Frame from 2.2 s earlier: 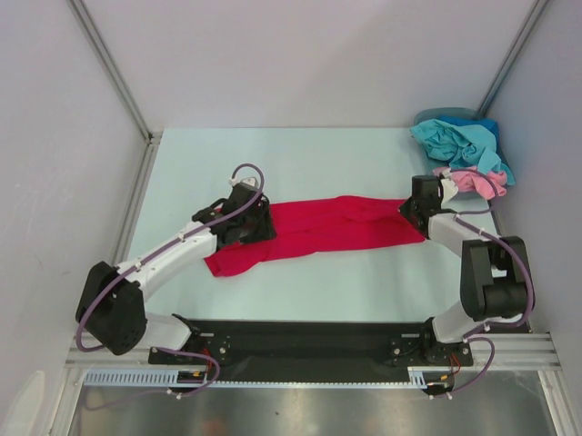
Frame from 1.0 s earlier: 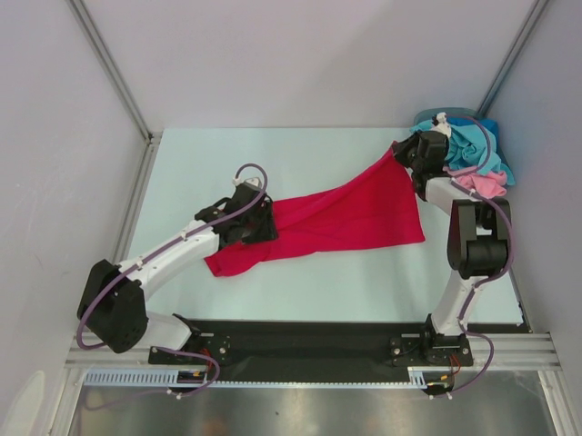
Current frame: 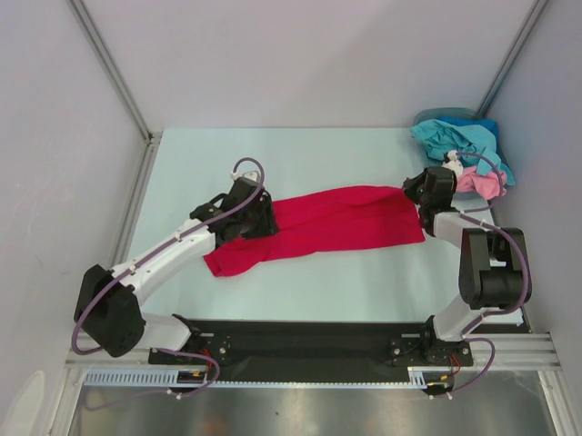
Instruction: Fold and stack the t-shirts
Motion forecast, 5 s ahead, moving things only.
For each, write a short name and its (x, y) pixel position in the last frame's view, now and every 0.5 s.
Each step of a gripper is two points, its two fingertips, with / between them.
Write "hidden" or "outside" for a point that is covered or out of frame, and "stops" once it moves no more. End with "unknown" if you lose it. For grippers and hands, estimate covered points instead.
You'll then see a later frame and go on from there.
robot's left gripper: (263, 232)/(277, 229) (261, 228)/(276, 226) (261, 228)/(276, 226) (260, 237)/(275, 235) (242, 253)/(258, 247) (242, 236)/(257, 230) (212, 227)/(228, 218) (202, 230)/(219, 224) (204, 244)/(221, 240) (204, 248)/(220, 244) (209, 247)/(225, 243)
robot's right gripper: (408, 182)/(408, 182) (420, 196)/(420, 196) (413, 199)/(424, 212) (404, 186)/(419, 202) (404, 194)/(419, 210) (401, 218)/(416, 234) (398, 228)/(411, 242) (399, 231)/(410, 245) (400, 230)/(411, 244) (400, 234)/(410, 248) (401, 236)/(412, 252)

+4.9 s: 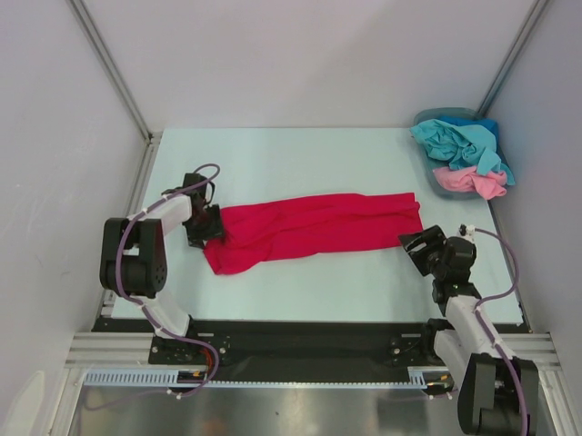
red t-shirt: (312, 229) (316, 228) (317, 228) (317, 229) (316, 228) (316, 227) (313, 224) (314, 221) (316, 234) (306, 236) (303, 242)
robot's left gripper: (207, 248)/(223, 243) (232, 240)/(247, 236) (235, 240)/(247, 236) (233, 248)/(243, 245) (228, 238)/(229, 238) (228, 228)/(228, 228) (234, 205)/(234, 205) (257, 173)/(257, 173) (281, 166)/(281, 166) (292, 173)/(292, 173) (279, 180)/(292, 181)
robot's right gripper: (400, 236)/(410, 251) (419, 237)/(428, 256) (420, 232)/(428, 250) (408, 224)/(414, 236) (412, 228)/(412, 228) (415, 228)/(415, 228) (393, 242)/(393, 242) (370, 271)/(370, 271) (331, 303)/(331, 303) (294, 309)/(294, 309) (283, 311)/(283, 311)

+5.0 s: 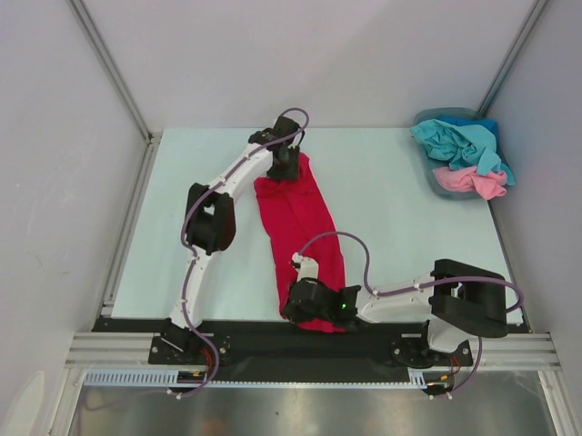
robot's left gripper: (280, 181)/(293, 181) (268, 161)/(283, 161) (254, 185)/(269, 185) (243, 207)/(258, 204) (234, 197)/(245, 190) (244, 194)/(254, 187) (249, 181)/(258, 174) (256, 178)/(263, 173) (258, 179)/(261, 178) stops
robot's right gripper: (283, 311)/(283, 311) (274, 311)/(288, 308) (263, 281)/(281, 278) (312, 205)/(329, 210) (330, 173)/(342, 180) (321, 161)/(330, 168) (306, 165)/(313, 171) (299, 171)/(300, 172) (308, 175)/(308, 175) (315, 165)/(323, 171) (306, 166)/(314, 172)

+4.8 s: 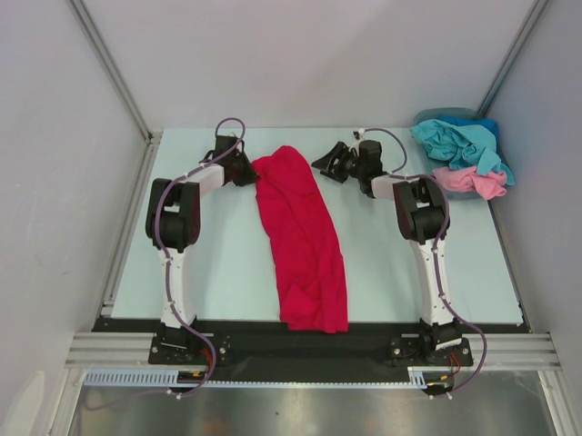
red t-shirt: (303, 239) (303, 239) (303, 239) (310, 233) (316, 221) stops
robot's left gripper: (258, 180)/(259, 179) (257, 178)/(258, 177) (257, 176)/(258, 176) (282, 161)/(282, 161) (276, 166)/(280, 164) (267, 167)/(280, 163) (265, 161)/(278, 156) (281, 218)/(294, 215) (279, 263)/(293, 261) (285, 283)/(299, 283) (292, 286)/(306, 285)
robot's right gripper: (313, 165)/(321, 171) (294, 170)/(303, 175) (307, 177)/(307, 177) (329, 166)/(329, 166) (333, 147)/(333, 147) (331, 153)/(338, 160) (328, 144)/(344, 155) (354, 184)/(372, 200) (352, 244)/(372, 257) (347, 266)/(367, 279) (329, 273)/(348, 283)

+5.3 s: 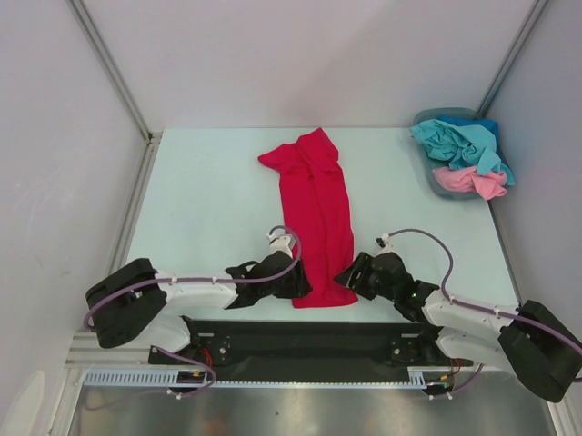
red t-shirt: (316, 218) (316, 218) (315, 224) (315, 225) (316, 228) (317, 230) (317, 230) (316, 220) (315, 212) (315, 207) (314, 203)
robot's left gripper: (298, 287)/(311, 288) (300, 292)/(302, 292) (305, 308)/(305, 308) (301, 305)/(301, 305) (299, 308)/(299, 308) (300, 310)/(300, 310) (304, 303)/(304, 303) (310, 282)/(310, 282) (290, 256)/(290, 256) (291, 242)/(291, 242) (291, 218)/(291, 218)
robot's right gripper: (335, 279)/(346, 285) (346, 287)/(346, 287) (345, 295)/(345, 295) (346, 296)/(346, 296) (356, 302)/(356, 302) (361, 304)/(361, 304) (358, 302)/(358, 302) (351, 275)/(351, 275) (356, 262)/(356, 262) (348, 239)/(348, 239) (344, 223)/(344, 223)

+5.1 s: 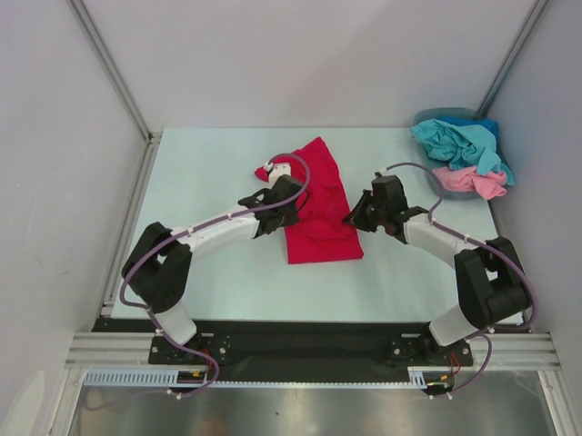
robot's left gripper: (291, 216)/(291, 216) (284, 218)/(297, 217) (277, 219)/(293, 218) (273, 231)/(289, 230) (277, 234)/(292, 233) (276, 236)/(291, 236) (277, 238)/(291, 237) (277, 238)/(291, 238) (275, 239)/(289, 239) (284, 235)/(297, 236) (285, 224)/(298, 224)
robot's right gripper: (345, 221)/(345, 221) (336, 210)/(354, 220) (336, 212)/(352, 221) (335, 230)/(350, 238) (335, 230)/(348, 237) (335, 229)/(338, 231) (336, 227)/(336, 227) (328, 201)/(328, 201) (321, 203)/(333, 210) (326, 201)/(338, 208) (333, 205)/(344, 211)

